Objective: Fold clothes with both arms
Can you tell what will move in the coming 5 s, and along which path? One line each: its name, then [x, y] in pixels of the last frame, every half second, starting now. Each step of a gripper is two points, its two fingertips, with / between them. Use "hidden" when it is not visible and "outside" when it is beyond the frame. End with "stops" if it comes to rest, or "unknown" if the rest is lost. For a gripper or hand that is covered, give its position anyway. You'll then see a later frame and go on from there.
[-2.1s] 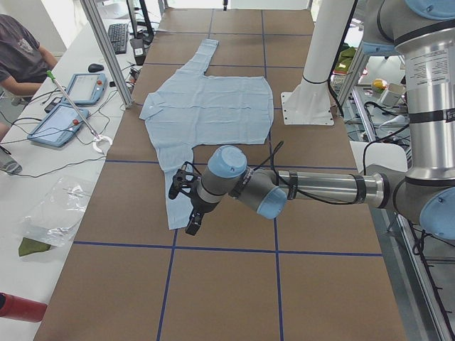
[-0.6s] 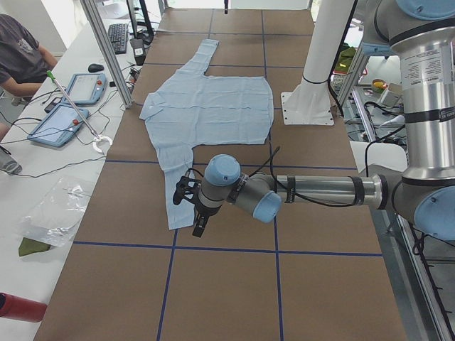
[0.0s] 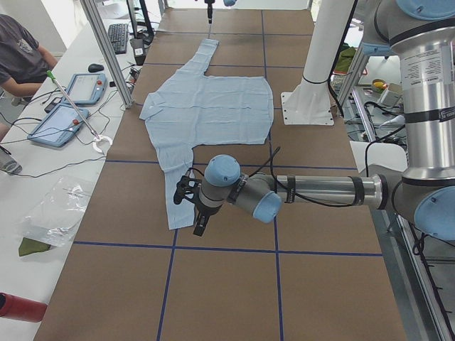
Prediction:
robot's right gripper: [211, 23]/[211, 17] [204, 33]/[204, 27] [204, 36]/[204, 31] [206, 39]/[205, 34] [206, 41]/[206, 36] [206, 41]/[206, 37] [205, 40]/[205, 37] [204, 37]/[204, 37] [200, 38]/[200, 38] [196, 57]/[196, 57] [184, 78]/[184, 78]

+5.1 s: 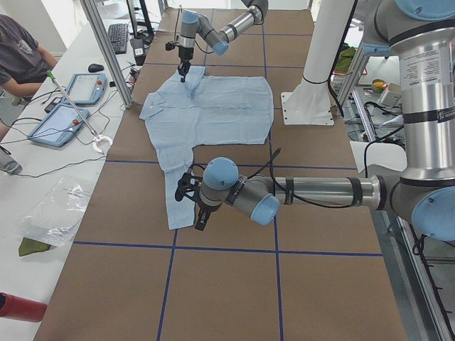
robot's left gripper: [200, 224]/[208, 201] [201, 223]/[209, 200] [201, 223]/[210, 200] [202, 223]/[210, 201] [202, 224]/[210, 201] [202, 225]/[209, 201] [187, 219]/[193, 196] [175, 223]/[180, 202] [173, 224]/[177, 208] [172, 227]/[174, 214] [171, 228]/[173, 217]
robot's right gripper: [183, 82]/[183, 82] [184, 97]/[184, 97] [183, 100]/[183, 100] [182, 104]/[182, 104] [178, 106]/[178, 106] [172, 108]/[175, 106] [172, 104]/[182, 99] [185, 87]/[193, 82] [193, 64]/[199, 60] [195, 59]/[202, 54] [196, 58]/[202, 54]

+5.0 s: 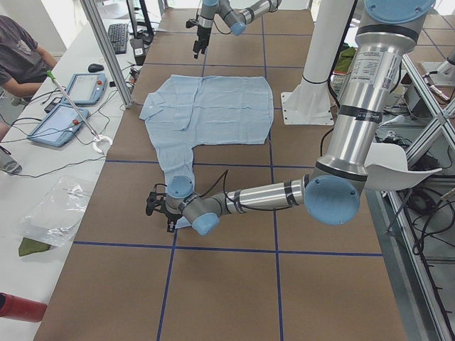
light blue long-sleeved shirt: [201, 121] [201, 121] [201, 121] [202, 120] [204, 117] [206, 114] [207, 111] stops
robot's left gripper: [171, 229]/[173, 217] [172, 227]/[175, 216] [174, 227]/[175, 218] [173, 209]/[173, 209] [178, 160]/[178, 160] [193, 107]/[193, 106] [192, 86]/[192, 86] [190, 80]/[190, 80] [193, 80]/[190, 75] [197, 79]/[190, 65] [209, 92]/[204, 77]
robot's right gripper: [196, 58]/[202, 54] [197, 57]/[203, 53] [197, 57]/[204, 53] [197, 56]/[204, 52] [201, 51]/[207, 47] [207, 39]/[210, 33] [210, 35]/[212, 28] [211, 35]/[213, 28] [211, 35]/[213, 28] [214, 37]/[217, 32] [227, 51]/[231, 47]

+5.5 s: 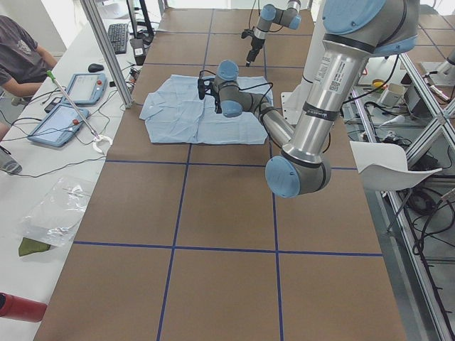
robot's left gripper: [216, 111]/[215, 95] [217, 117]/[216, 101] [218, 119]/[216, 103] [217, 120]/[216, 103] [217, 120]/[216, 103] [217, 119]/[216, 103] [217, 119]/[216, 102] [231, 128]/[228, 112] [258, 136]/[254, 122] [267, 141]/[262, 128] [267, 144]/[262, 133]
robot's right gripper: [248, 66]/[253, 61] [263, 73]/[269, 68] [265, 77]/[270, 72] [263, 77]/[268, 72] [260, 79]/[265, 74] [259, 80]/[263, 76] [260, 77]/[260, 77] stops

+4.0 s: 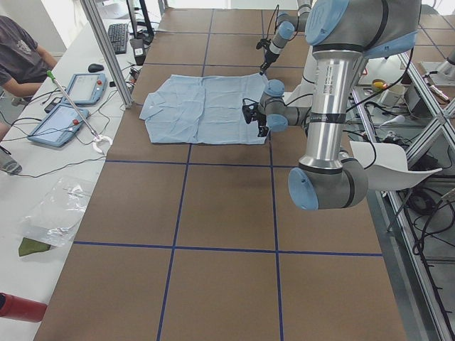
light blue long-sleeved shirt: [208, 109] [208, 109] [208, 109] [208, 109] [208, 109] [209, 109] [211, 107] [210, 106] [204, 107] [197, 107] [192, 108]
robot's left gripper: [258, 136]/[254, 122] [267, 141]/[262, 128] [267, 144]/[262, 133] [266, 146]/[262, 137] [263, 140]/[262, 139] [263, 138]/[263, 138] [269, 132]/[269, 132] [274, 116]/[274, 116] [250, 102]/[250, 102] [216, 99]/[216, 99] [193, 107]/[193, 107]
robot's right gripper: [260, 74]/[261, 74] [261, 74]/[261, 74] [261, 74]/[261, 74] [261, 74]/[261, 74] [261, 74]/[261, 74] [261, 74]/[261, 74] [262, 71]/[262, 71] [265, 59]/[265, 59] [249, 51]/[249, 51] [229, 44]/[229, 44] [213, 44]/[213, 44]

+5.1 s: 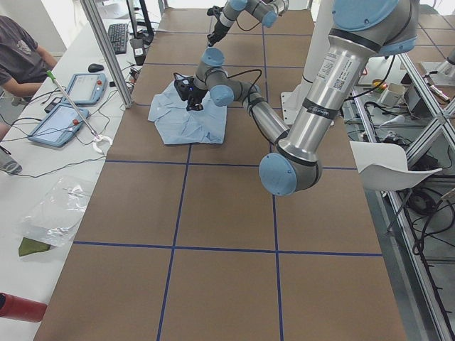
light blue long-sleeved shirt: [191, 109] [189, 109] [188, 109] [188, 109] [188, 109] [188, 109] [188, 109] [188, 109] [193, 107] [207, 103] [223, 98]
robot's left gripper: [188, 110]/[188, 110] [171, 124]/[171, 124] [161, 135]/[161, 135] [158, 142]/[156, 137] [161, 139]/[158, 129] [164, 139]/[161, 128] [165, 141]/[162, 130] [165, 143]/[162, 133] [165, 142]/[162, 131] [172, 133]/[169, 122] [204, 123]/[200, 112]
robot's right gripper: [209, 47]/[209, 47] [194, 61]/[194, 61] [186, 68]/[186, 68] [178, 72]/[181, 70] [176, 65]/[186, 62] [202, 70]/[212, 68] [211, 75]/[221, 73] [214, 77]/[219, 76] [223, 73]/[223, 73] [265, 68]/[265, 68] [291, 66]/[291, 64]

